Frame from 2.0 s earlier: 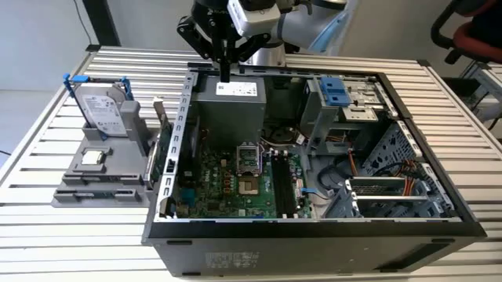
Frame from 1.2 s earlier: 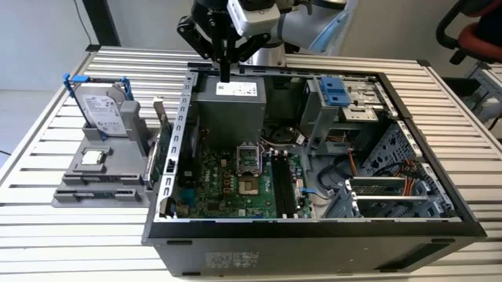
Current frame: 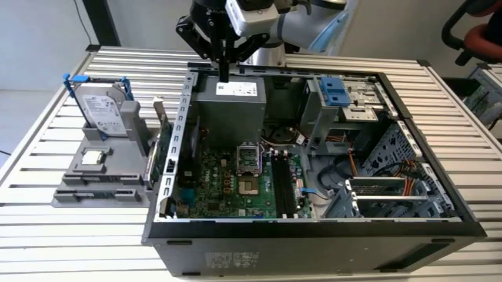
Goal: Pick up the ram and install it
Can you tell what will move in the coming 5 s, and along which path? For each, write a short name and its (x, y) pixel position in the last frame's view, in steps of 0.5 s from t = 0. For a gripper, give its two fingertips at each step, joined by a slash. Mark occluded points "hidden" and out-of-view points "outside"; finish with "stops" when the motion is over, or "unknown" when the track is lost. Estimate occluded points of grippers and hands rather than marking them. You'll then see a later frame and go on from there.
gripper: (225, 79)/(225, 79) (223, 79)/(223, 79) (221, 79)/(221, 79) (218, 79)/(218, 79) (214, 79)/(214, 79) (209, 78)/(209, 78) (204, 78)/(204, 78) (201, 78)/(201, 78) (198, 78)/(198, 78) (195, 78)/(195, 78) (193, 78)/(193, 78)

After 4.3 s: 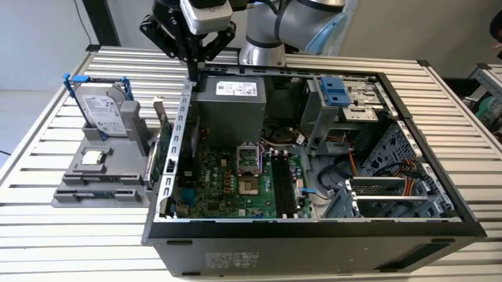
gripper: (196, 78)/(196, 78) (194, 78)/(194, 78) (192, 78)/(192, 78) (189, 78)/(189, 78) (187, 78)/(187, 78) (186, 78)/(186, 78) (184, 78)/(184, 78) (182, 78)/(182, 78) (180, 78)/(180, 78) stops

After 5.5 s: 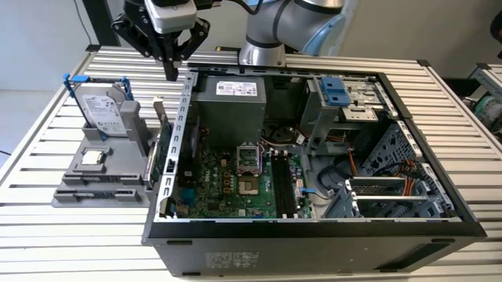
gripper: (174, 77)/(174, 77) (172, 77)/(172, 77) (170, 77)/(170, 77) (170, 77)/(170, 77) (169, 77)/(169, 77) (167, 77)/(167, 77) (165, 77)/(165, 77) (163, 77)/(163, 77) (160, 77)/(160, 77) (155, 77)/(155, 77) (150, 77)/(150, 77)

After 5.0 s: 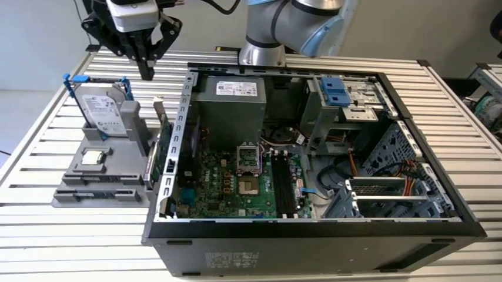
gripper: (150, 77)/(150, 77) (144, 77)/(144, 77) (139, 76)/(139, 76) (135, 76)/(135, 76) (130, 76)/(130, 76) (126, 76)/(126, 76) (121, 76)/(121, 76) (116, 76)/(116, 76) (111, 76)/(111, 76) (106, 75)/(106, 75) (101, 75)/(101, 75)

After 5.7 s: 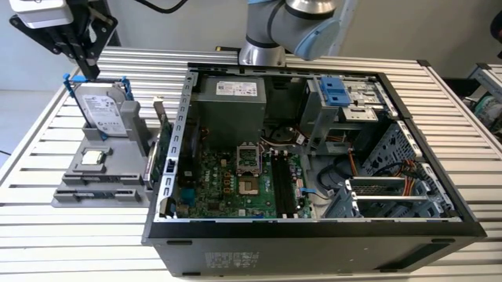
gripper: (93, 75)/(93, 75) (88, 75)/(88, 75) (82, 75)/(82, 75) (76, 75)/(76, 75) (70, 74)/(70, 74) (64, 74)/(64, 74) (59, 74)/(59, 74) (53, 74)/(53, 74) (48, 74)/(48, 74) stops

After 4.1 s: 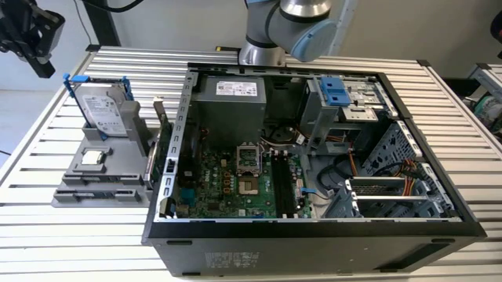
gripper: (47, 74)/(47, 74) (44, 74)/(44, 74) (49, 74)/(49, 74) (59, 75)/(59, 75) (68, 76)/(68, 76) (70, 76)/(70, 76) (70, 76)/(70, 76) (70, 76)/(70, 76) (70, 77)/(70, 77) (68, 79)/(68, 79) (66, 82)/(66, 82)

